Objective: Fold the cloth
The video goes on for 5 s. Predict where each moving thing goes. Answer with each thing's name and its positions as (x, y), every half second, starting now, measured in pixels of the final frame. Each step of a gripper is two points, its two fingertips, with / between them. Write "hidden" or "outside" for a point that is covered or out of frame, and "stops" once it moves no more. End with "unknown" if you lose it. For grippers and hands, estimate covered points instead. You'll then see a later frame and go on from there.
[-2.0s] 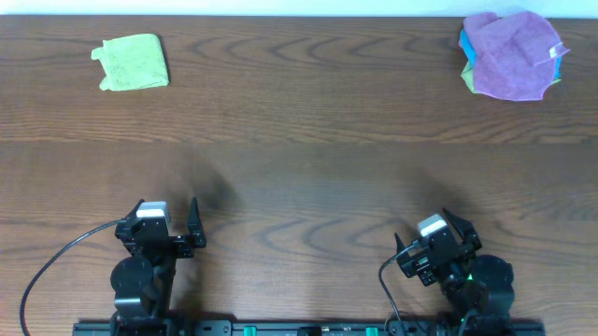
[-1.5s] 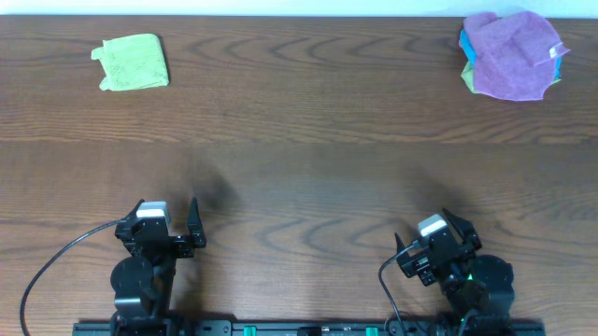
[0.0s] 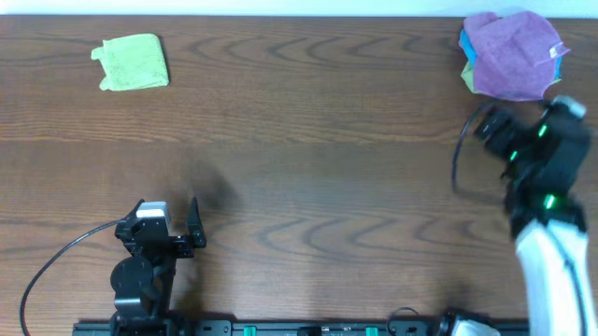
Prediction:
purple cloth with white tag: (514, 56) (514, 56) (514, 56) (514, 56) (513, 56) (511, 55) (508, 53) (507, 55) (507, 49) (466, 56) (369, 87)
robot's right gripper: (493, 104)/(533, 130) (546, 51)/(579, 79) (564, 49)/(581, 79) (570, 33)/(578, 60) (554, 40)/(560, 61) (550, 47)/(550, 48) (537, 46)/(537, 46) (543, 38)/(543, 38) (544, 21)/(544, 21) (461, 18)/(461, 18) (372, 42)/(372, 42)

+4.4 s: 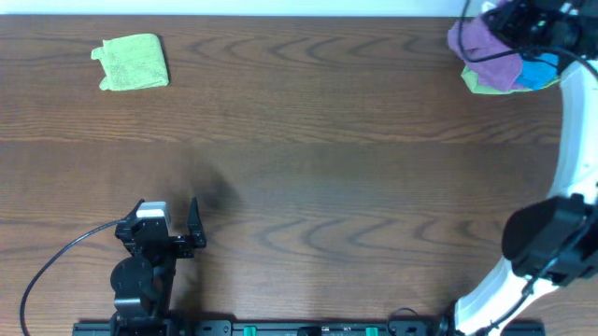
purple cloth with white tag: (489, 49) (377, 86) (337, 97) (311, 140) (346, 178) (312, 173) (285, 181) (283, 168) (334, 119) (338, 114) (338, 114)
robot's right gripper: (478, 16)/(478, 16) (387, 38)/(387, 38) (319, 67)/(319, 67) (324, 113)/(324, 113) (347, 153)/(347, 153) (305, 134)/(305, 134) (273, 155)/(273, 155) (294, 109)/(294, 109) (363, 56)/(402, 57) (354, 116)/(396, 113) (349, 142)/(395, 130)

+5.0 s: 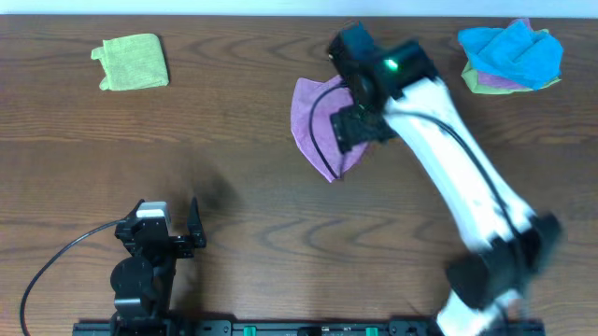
purple cloth with white tag: (338, 114) (338, 114) (338, 114) (338, 114) (338, 114) (338, 115) (336, 119) (334, 124) (333, 126) (329, 130) (315, 148)
robot's right gripper: (349, 142)/(395, 130) (357, 169)/(390, 162) (346, 169)/(346, 169) (337, 158)/(337, 158) (333, 161)/(333, 161) (329, 167)/(329, 167) (281, 203)/(281, 203) (298, 167)/(298, 167) (315, 174)/(315, 174) (310, 176)/(310, 176) (275, 204)/(275, 204)

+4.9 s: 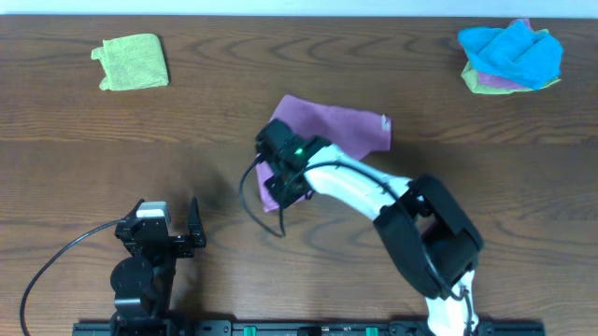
purple cloth with white tag: (317, 146) (306, 158) (306, 158) (306, 158) (306, 158) (306, 158) (306, 158) (306, 158) (310, 152) (314, 145) (318, 140)
robot's right gripper: (280, 198)/(280, 198) (279, 197)/(283, 195) (318, 138)/(334, 129) (378, 127)/(394, 124) (365, 149)/(379, 147) (378, 139)/(393, 137) (371, 135)/(386, 133) (369, 135)/(383, 134) (373, 133)/(373, 133) (372, 107)/(372, 107) (367, 70)/(371, 70)

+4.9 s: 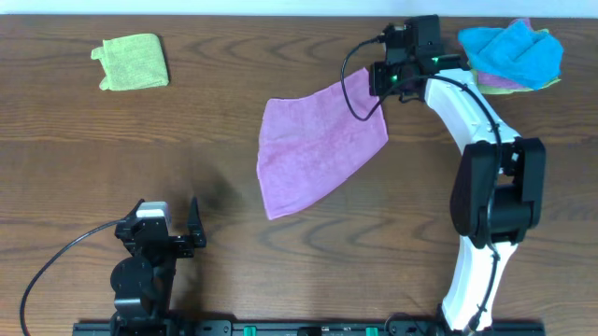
robot's right gripper: (370, 77)/(370, 77) (358, 98)/(396, 99) (367, 114)/(404, 114) (364, 111)/(397, 113) (357, 117)/(388, 119) (351, 132)/(379, 138) (345, 130)/(370, 139) (339, 83)/(355, 97) (332, 76)/(345, 95) (313, 72)/(318, 88) (345, 122)/(372, 132)

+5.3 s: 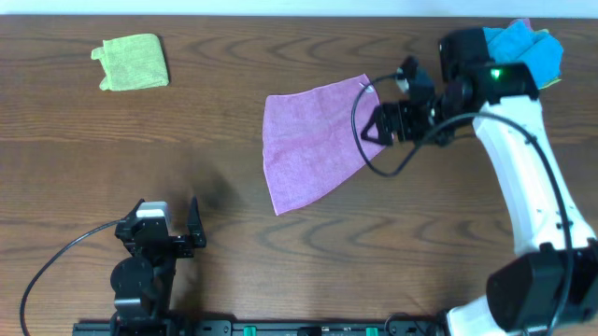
robot's left gripper: (148, 200)/(196, 200) (148, 200)/(196, 200) (170, 199)/(210, 200) (193, 193)/(224, 202) (211, 179)/(238, 185) (246, 127)/(270, 133) (263, 84)/(290, 92) (262, 84)/(290, 92) (260, 90)/(289, 98) (257, 111)/(286, 117) (273, 116)/(300, 123)
robot's right gripper: (362, 140)/(398, 140) (368, 168)/(406, 167) (368, 166)/(407, 164) (368, 167)/(408, 165) (367, 158)/(406, 156) (369, 146)/(408, 143) (375, 109)/(414, 104) (381, 99)/(415, 101) stops

